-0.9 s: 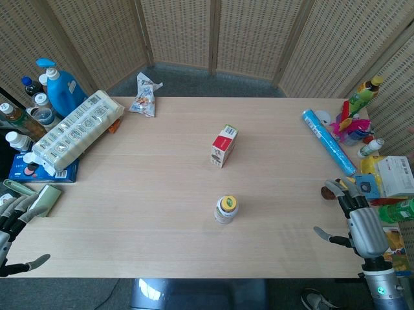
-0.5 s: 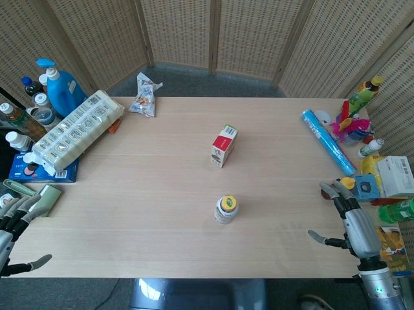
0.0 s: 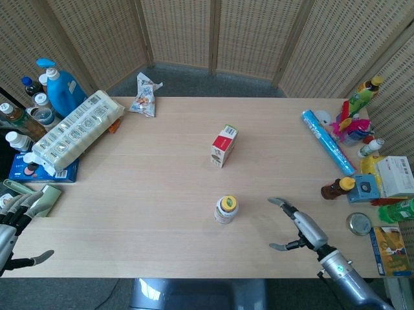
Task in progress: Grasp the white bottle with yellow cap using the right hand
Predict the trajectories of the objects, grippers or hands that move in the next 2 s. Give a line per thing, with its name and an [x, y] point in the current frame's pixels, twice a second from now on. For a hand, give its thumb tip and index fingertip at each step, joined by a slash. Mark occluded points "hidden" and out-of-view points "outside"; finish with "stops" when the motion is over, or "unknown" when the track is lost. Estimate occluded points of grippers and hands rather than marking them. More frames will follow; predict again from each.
left robot hand: [54, 251]/[50, 205] [54, 247]/[52, 201] [54, 245]/[51, 199] [53, 244]/[49, 198] [51, 243]/[47, 197]
right robot hand: [270, 245]/[268, 200] [243, 236]/[241, 192] [226, 231]/[226, 188] [215, 226]/[217, 194] [214, 222]/[217, 205]

